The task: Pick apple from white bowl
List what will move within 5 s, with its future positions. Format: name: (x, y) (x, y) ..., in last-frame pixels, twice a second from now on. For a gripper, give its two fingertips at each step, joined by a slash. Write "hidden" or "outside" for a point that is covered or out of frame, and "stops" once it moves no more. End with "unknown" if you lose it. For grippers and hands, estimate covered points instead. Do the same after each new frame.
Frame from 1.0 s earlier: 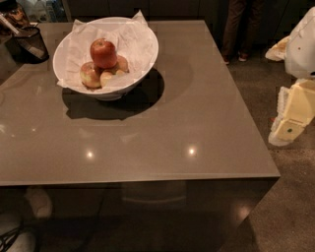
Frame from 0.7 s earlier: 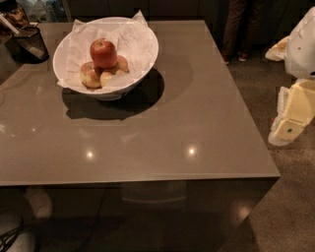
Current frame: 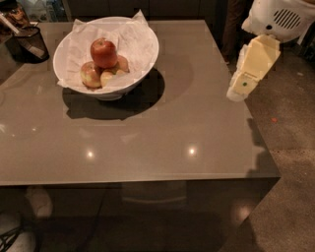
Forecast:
robot gripper: (235, 97)/(245, 26) (228, 96)/(238, 26) (207, 96)/(216, 26) (175, 93)/(183, 25) (165, 92)/(172, 25) (149, 75)/(158, 14) (138, 62)/(148, 6) (133, 59)/(144, 5) (125, 58)/(136, 5) (105, 55)/(116, 4) (100, 53)/(112, 4)

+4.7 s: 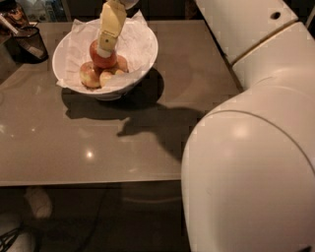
red apple: (103, 53) (103, 53) (104, 54) (104, 54) (104, 54) (104, 54) (104, 54) (103, 54) (103, 54) (101, 52) (98, 46)
robot gripper: (103, 54)/(114, 4) (98, 53)/(110, 5) (94, 53)/(107, 8) (90, 56)/(105, 12) (89, 60)/(104, 17) (88, 64)/(103, 22) (89, 66)/(103, 28) (92, 67)/(104, 35) (94, 68)/(105, 42) (94, 65)/(104, 40) (91, 58)/(101, 33)

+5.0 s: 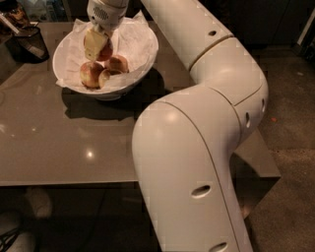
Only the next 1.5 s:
red apple: (98, 46) (90, 40) (81, 34) (76, 31)
robot gripper: (91, 58)/(101, 33) (83, 53)/(94, 28) (75, 48)/(87, 23) (70, 45)/(83, 19)

